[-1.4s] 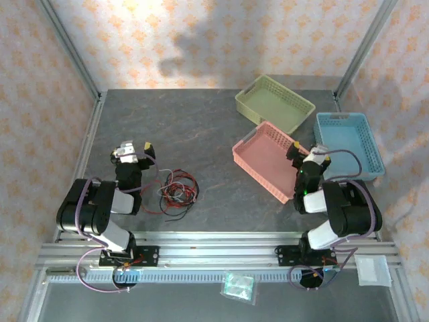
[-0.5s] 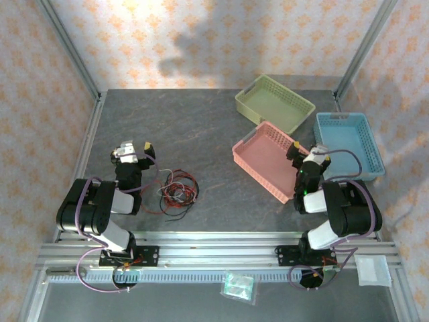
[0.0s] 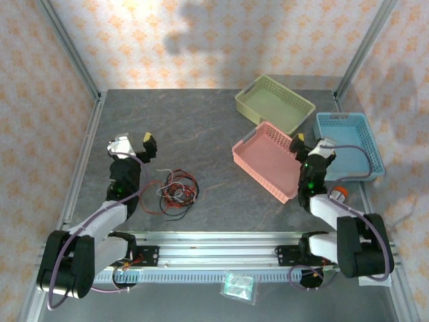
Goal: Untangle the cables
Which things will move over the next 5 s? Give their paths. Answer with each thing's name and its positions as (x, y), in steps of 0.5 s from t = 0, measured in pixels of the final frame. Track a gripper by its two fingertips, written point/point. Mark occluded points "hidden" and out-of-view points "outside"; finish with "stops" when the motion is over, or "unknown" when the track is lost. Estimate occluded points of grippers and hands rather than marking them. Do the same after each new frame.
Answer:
green plastic basket: (275, 105) (275, 105) (275, 105) (274, 104) (270, 103) (246, 103) (205, 104) (202, 104) (202, 104) (201, 107) (199, 111)
robot's left gripper: (122, 139)/(147, 134) (129, 144)/(150, 133) (171, 144)/(193, 139) (198, 138)/(219, 132) (208, 130)/(227, 123) (186, 134)/(205, 126) (170, 134)/(189, 122) (192, 108)/(213, 99) (217, 110)/(236, 103) (220, 117)/(239, 112) (195, 130)/(217, 129)
robot's right gripper: (303, 136)/(325, 146) (308, 132)/(328, 147) (292, 123)/(315, 132) (286, 124)/(308, 134) (278, 118)/(297, 127) (259, 117)/(279, 124) (218, 108)/(239, 111) (261, 113)/(285, 121) (278, 135)/(301, 145) stops

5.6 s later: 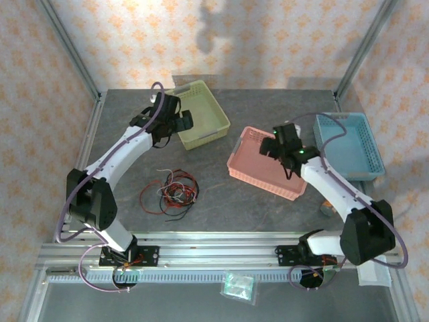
green plastic basket: (196, 114) (196, 114) (186, 118) (183, 120) stops
pink plastic basket: (271, 163) (271, 163) (271, 163) (273, 163) (269, 159) (258, 145) (249, 128) stops
blue plastic basket: (348, 146) (348, 146) (348, 146) (348, 146) (348, 146) (348, 146) (348, 146) (348, 146) (348, 146) (348, 146) (327, 139)
robot's left gripper: (162, 125)/(186, 120) (160, 137)/(181, 131) (142, 137)/(162, 131) (141, 136)/(163, 127) (144, 144)/(165, 136) (143, 144)/(164, 135) (155, 141)/(177, 134) (193, 126)/(215, 124) (247, 128)/(269, 129) (256, 133)/(277, 133) (242, 140)/(263, 139)
robot's right gripper: (267, 146)/(289, 152) (245, 166)/(267, 166) (246, 167)/(267, 166) (243, 175)/(262, 172) (246, 173)/(254, 172) (229, 129)/(231, 129) (216, 109)/(226, 111) (270, 111)/(286, 115) (325, 134)/(340, 146) (318, 138)/(329, 146) (306, 126)/(309, 128)

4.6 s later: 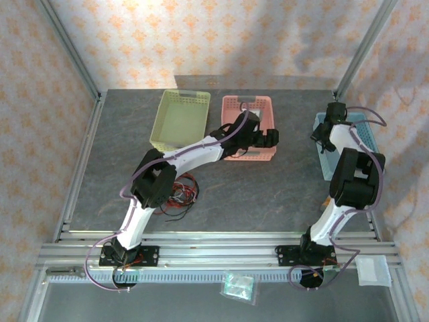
pink plastic basket: (249, 128) (249, 128) (247, 128) (243, 127) (243, 127) (240, 127) (238, 127) (233, 125) (227, 123) stops
blue plastic basket: (348, 146) (321, 137) (305, 132) (303, 132) (301, 131) (296, 129) (290, 128) (282, 124) (276, 120) stops
robot's left gripper: (254, 135)/(275, 135) (240, 138)/(261, 138) (213, 124)/(235, 120) (194, 124)/(215, 119) (196, 130)/(217, 126) (205, 127)/(222, 123) (209, 127)/(222, 125) (206, 127)/(218, 124) (198, 123)/(211, 120) (191, 119)/(210, 115) (185, 131)/(209, 129)
robot's right gripper: (318, 138)/(327, 144) (302, 123)/(305, 124) (277, 119)/(286, 122) (270, 119)/(291, 124) (261, 120)/(281, 125) (255, 121)/(270, 123) (253, 121)/(265, 123) (246, 118)/(257, 120) (238, 115)/(248, 117) (234, 110)/(254, 114) (234, 116)/(258, 117)

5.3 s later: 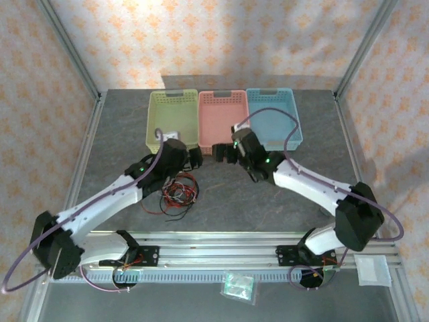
red, black and white cable bundle: (179, 189) (179, 189) (179, 189) (179, 189) (181, 189) (190, 187) (203, 184) (224, 181) (227, 180) stops
red cable: (158, 197) (158, 197) (158, 197) (158, 197) (160, 197) (167, 196) (180, 194) (200, 189) (206, 187) stops
black cable: (176, 205) (176, 205) (176, 205) (176, 205) (177, 205) (185, 208) (195, 209) (208, 209) stops
robot's left gripper: (174, 157)/(196, 153) (142, 178)/(161, 167) (141, 182)/(154, 168) (146, 185)/(157, 170) (155, 190)/(168, 176) (166, 194)/(179, 183) (196, 192)/(210, 184) (219, 185)/(233, 178) (192, 173)/(208, 166) (166, 181)/(181, 171) (170, 185)/(181, 175)
robot's right gripper: (218, 147)/(241, 146) (192, 177)/(206, 175) (179, 181)/(188, 179) (178, 184)/(186, 182) (183, 182)/(189, 181) (200, 181)/(205, 181) (225, 182)/(229, 182) (252, 177)/(257, 178) (235, 166)/(241, 167) (204, 172)/(212, 171) (205, 175)/(213, 173)

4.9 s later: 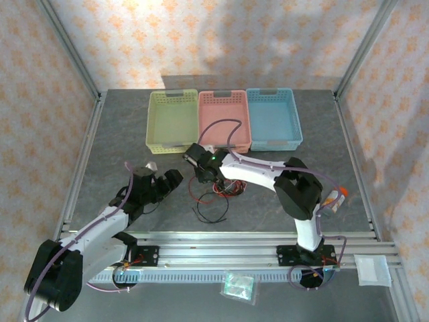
red cable: (206, 187) (206, 187) (206, 187) (206, 187) (206, 187) (206, 187) (209, 181) (219, 166) (220, 162) (229, 153) (247, 131)
robot's left gripper: (170, 186)/(181, 176) (170, 184)/(181, 174) (171, 177)/(183, 168) (175, 169)/(188, 161) (173, 175)/(184, 166) (172, 176)/(183, 168) (179, 179)/(191, 172) (193, 178)/(207, 173) (197, 166)/(214, 159) (208, 168)/(226, 162) (207, 176)/(226, 172)
robot's right gripper: (205, 175)/(213, 173) (208, 175)/(214, 174) (211, 171)/(213, 171) (216, 161)/(219, 161) (207, 178)/(217, 175) (212, 181)/(215, 179) (211, 171)/(211, 171) (220, 159)/(220, 159) (222, 154)/(222, 154) (237, 145)/(237, 145) (251, 131)/(251, 131)

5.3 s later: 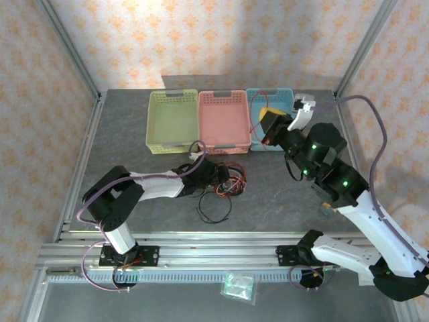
red cable: (259, 118) (255, 111) (263, 119) (266, 118) (268, 117) stops
robot's left gripper: (205, 178)/(225, 173) (200, 160)/(223, 157) (196, 148)/(219, 147) (214, 140)/(235, 141) (228, 135)/(248, 133) (234, 140)/(255, 138) (204, 163)/(225, 162) (184, 175)/(201, 169) (186, 180)/(197, 171) (184, 177)/(194, 167) (184, 178)/(194, 168)
robot's right gripper: (264, 109)/(264, 109) (261, 101)/(261, 101) (266, 101)/(266, 101) (273, 92)/(273, 92) (275, 100)/(280, 105) (275, 111)/(286, 118) (247, 131)/(258, 134) (217, 166)/(228, 164) (215, 178)/(228, 179) (218, 184)/(228, 184) (219, 184)/(222, 184)

